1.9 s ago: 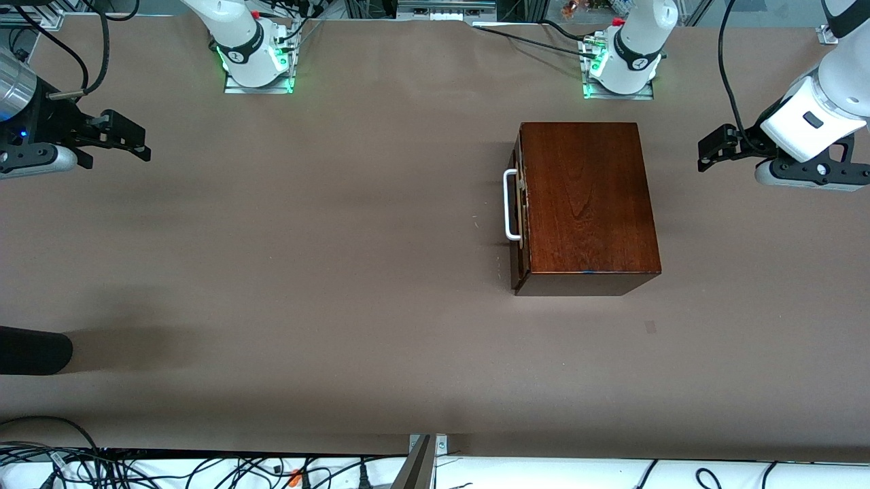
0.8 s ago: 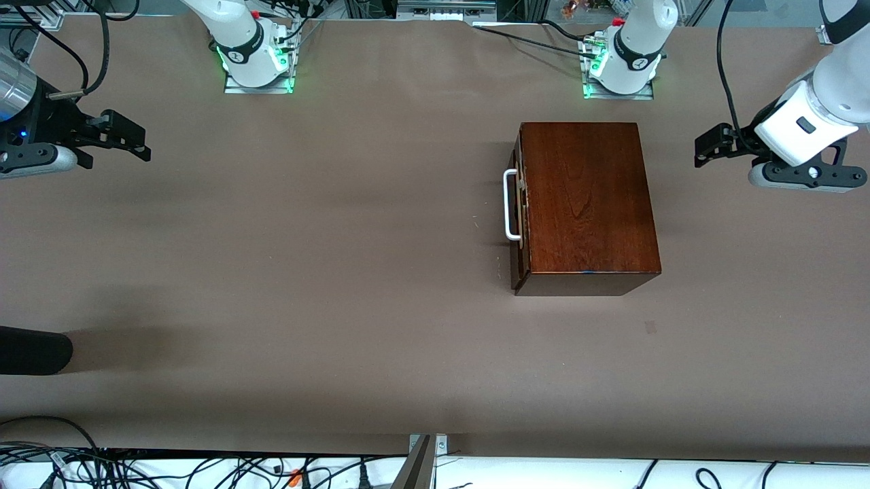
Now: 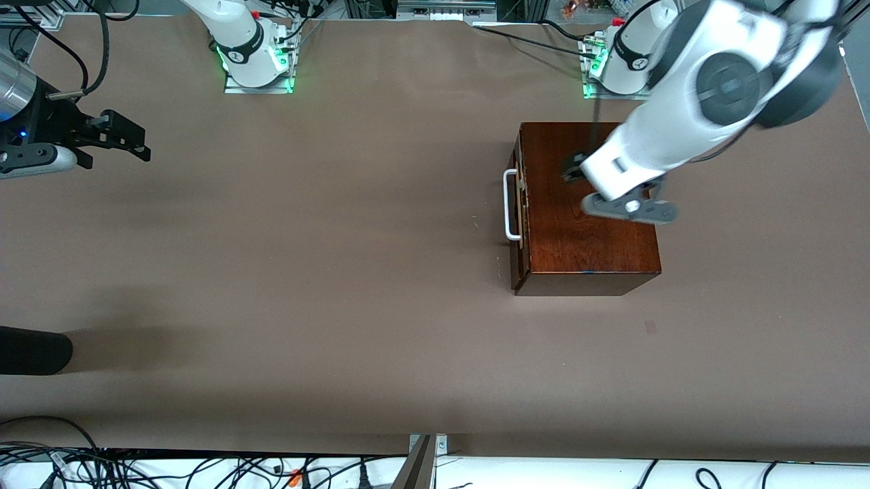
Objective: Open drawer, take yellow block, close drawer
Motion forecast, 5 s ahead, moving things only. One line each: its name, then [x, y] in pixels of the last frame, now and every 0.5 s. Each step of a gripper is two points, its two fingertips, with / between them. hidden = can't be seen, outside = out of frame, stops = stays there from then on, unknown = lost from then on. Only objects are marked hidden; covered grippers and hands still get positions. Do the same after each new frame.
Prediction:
wooden drawer with white handle: [568, 206] [568, 206] [568, 206] [568, 206] [568, 206] [568, 206] [568, 206] [553, 206] [540, 206] [534, 206] [527, 206]
yellow block: hidden hidden hidden hidden hidden hidden hidden [525, 192] [514, 190] [510, 190] [502, 190]
robot's left gripper: [572, 178]/[620, 186] [491, 191]/[535, 195] [469, 200]/[509, 202] [471, 199]/[509, 200] [476, 201]/[514, 201] [475, 202]/[513, 201] [472, 205]/[509, 204] [455, 207]/[493, 206] [439, 207]/[476, 205] [438, 208]/[475, 205] [424, 208]/[461, 205]

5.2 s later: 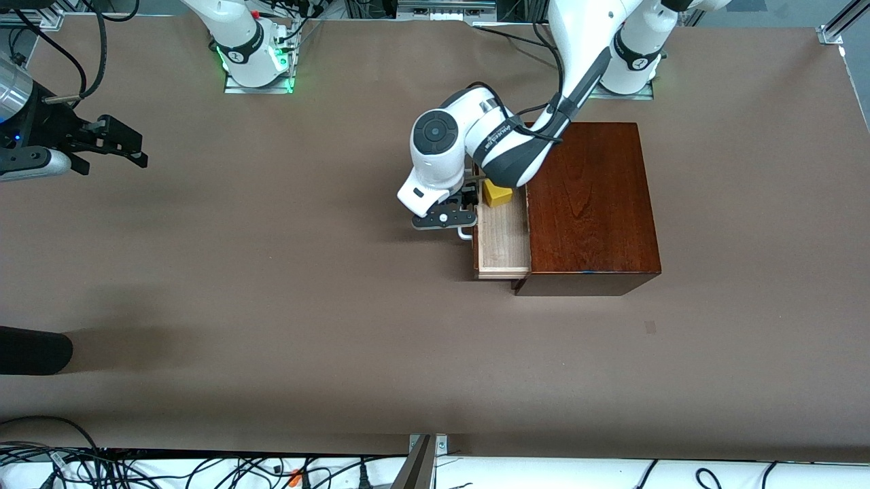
robot's left gripper: [425, 207]/[463, 204] [432, 199]/[471, 196] [480, 201]/[528, 198] [593, 194]/[647, 197] [696, 197]/[750, 205] [702, 175]/[757, 183] [708, 178]/[761, 180] [708, 170]/[761, 172] stops
robot's right gripper: [93, 171]/[146, 164] [93, 175]/[145, 169] [100, 184]/[151, 178] [178, 191]/[226, 174] [348, 156]/[381, 122] [451, 159]/[469, 124] [492, 186]/[497, 152] [497, 197]/[496, 165] [499, 203]/[497, 172] [500, 205]/[497, 176] [500, 201]/[499, 183]

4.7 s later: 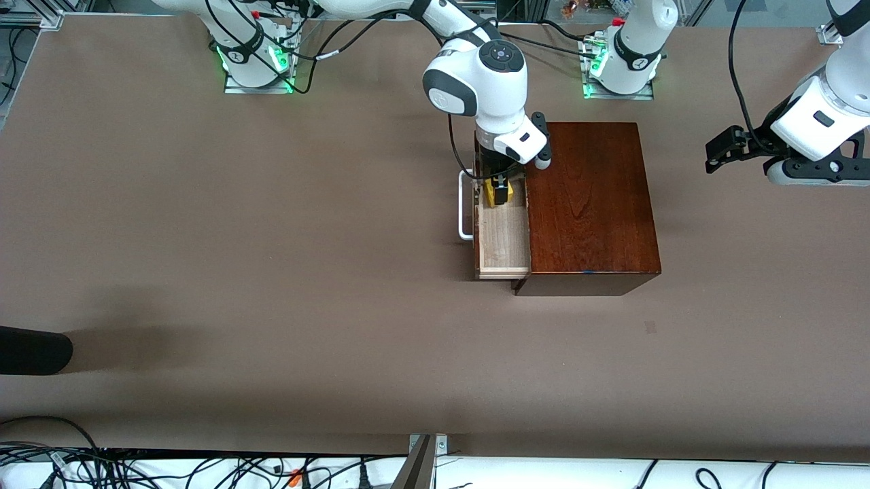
wooden drawer with white handle: [522, 206] [522, 206] [522, 206] [522, 206] [522, 206] [522, 206] [522, 206] [523, 206] [527, 206] [552, 206] [565, 206]
yellow block: [498, 190] [496, 182] [482, 176] [419, 191] [308, 229] [251, 236] [203, 242] [215, 246] [232, 256] [234, 263] [234, 265]
robot's left gripper: [709, 168]/[763, 169] [709, 168]/[763, 169] [709, 168]/[763, 169] [698, 160]/[749, 163] [644, 161]/[688, 178] [520, 139]/[552, 174] [432, 168]/[445, 207] [443, 186]/[443, 224] [459, 188]/[457, 225] [484, 189]/[483, 226] [493, 191]/[494, 229]
robot's right gripper: [500, 204]/[498, 179] [499, 199]/[498, 181] [493, 181]/[495, 160] [413, 206]/[425, 181] [262, 244]/[285, 221] [179, 252]/[204, 235] [188, 247]/[212, 236] [203, 246]/[226, 241] [223, 257]/[244, 256] [224, 266]/[246, 265] [193, 275]/[232, 273]

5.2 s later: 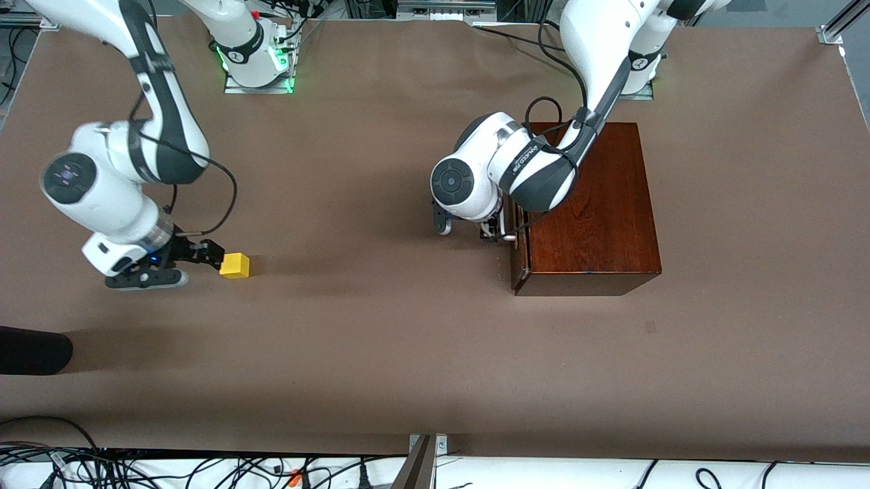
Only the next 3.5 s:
robot's left gripper: [495, 192]/[496, 229] [498, 193]/[500, 231] [501, 194]/[502, 231] [493, 190]/[497, 229] [516, 179]/[544, 215] [606, 171]/[651, 202] [695, 169]/[749, 178] [695, 158]/[750, 162]
robot's right gripper: [177, 269]/[219, 266] [132, 213]/[182, 210] [109, 188]/[163, 183] stops

